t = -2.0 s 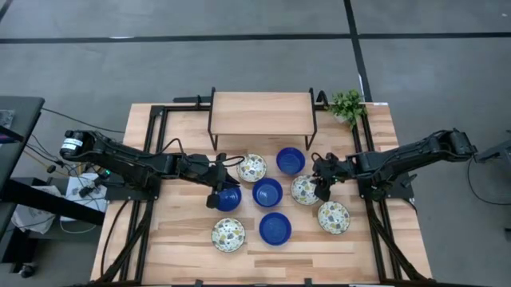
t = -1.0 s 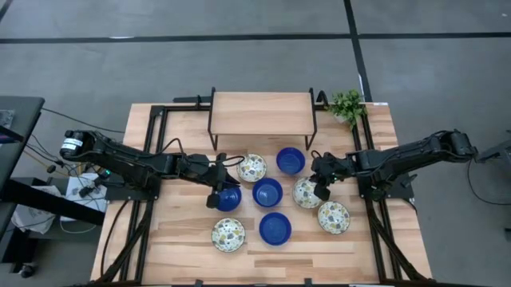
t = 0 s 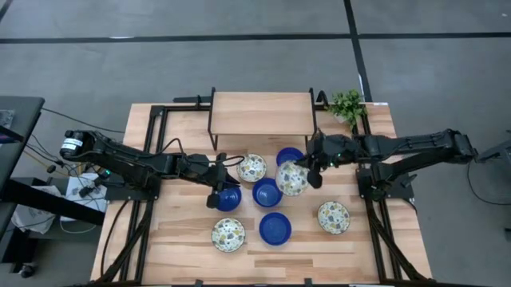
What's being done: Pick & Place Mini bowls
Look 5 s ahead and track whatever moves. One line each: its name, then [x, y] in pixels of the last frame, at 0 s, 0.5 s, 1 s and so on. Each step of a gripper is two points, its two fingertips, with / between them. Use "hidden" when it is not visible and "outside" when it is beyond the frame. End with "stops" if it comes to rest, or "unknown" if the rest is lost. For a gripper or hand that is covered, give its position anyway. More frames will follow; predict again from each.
white floral patterned bowl: [292, 178] [293, 132] [295, 104] [296, 103] [294, 105] stops
robot's right gripper: [294, 161]/[294, 161] [295, 117]/[295, 117] [310, 95]/[310, 95] [302, 103]/[302, 103] [303, 105]/[303, 105] [303, 107]/[304, 107] [302, 107]/[304, 106] [300, 105]/[304, 104] [299, 105]/[305, 103] [301, 103]/[307, 101] [325, 105]/[330, 104]

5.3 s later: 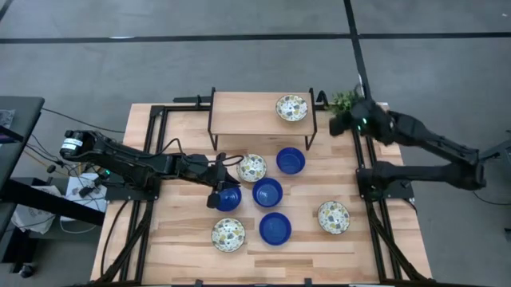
robot's right gripper: [336, 115]/[340, 114] [318, 161]/[320, 158] [317, 184]/[319, 180] [326, 197]/[327, 194] [334, 200]/[335, 196] [338, 204]/[339, 200] [335, 206]/[336, 202] stops

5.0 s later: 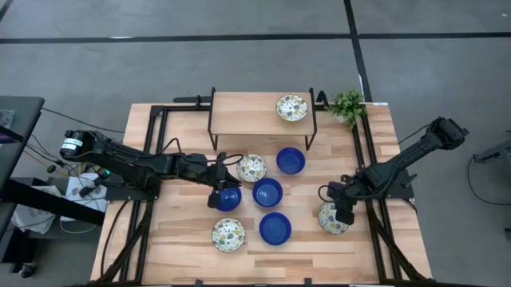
white floral patterned bowl: [334, 218] [334, 217] [334, 217] [333, 217] [333, 218] [332, 219] [327, 214] [315, 201] [304, 175] [295, 133] [289, 108]
robot's right gripper: [336, 209]/[336, 205] [336, 209]/[337, 204] [333, 205]/[334, 201] [330, 207]/[331, 203] [332, 205]/[332, 203] [334, 204]/[334, 203] [331, 205]/[331, 205] [320, 195]/[320, 195] [310, 164]/[310, 164] [307, 122]/[307, 122] [299, 99]/[299, 99]

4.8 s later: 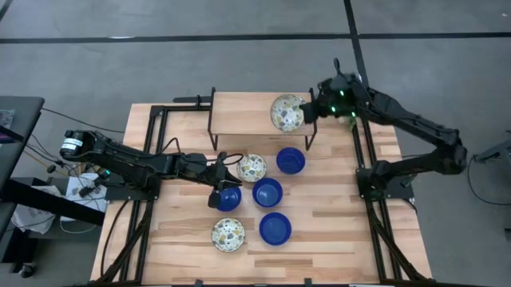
white floral patterned bowl: [288, 112] [291, 102] stops
robot's right gripper: [299, 106]/[299, 106] [303, 98]/[303, 98] [304, 100]/[304, 100] [305, 99]/[305, 99] [306, 100]/[306, 100] [306, 100]/[307, 100] [306, 100]/[306, 100] [306, 100]/[307, 100] [305, 100]/[307, 100] [304, 100]/[309, 100] [301, 98]/[306, 95]

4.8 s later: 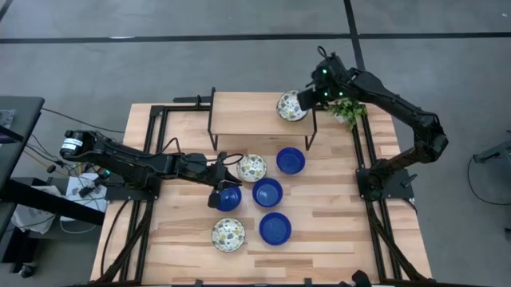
robot's right gripper: [302, 100]/[307, 98] [306, 86]/[311, 83] [319, 76]/[324, 74] [323, 81]/[328, 79] [324, 83]/[329, 81] [325, 86]/[330, 84] [322, 82]/[327, 80] [317, 86]/[322, 84] [317, 89]/[322, 87] [309, 82]/[313, 80] [301, 83]/[306, 81]

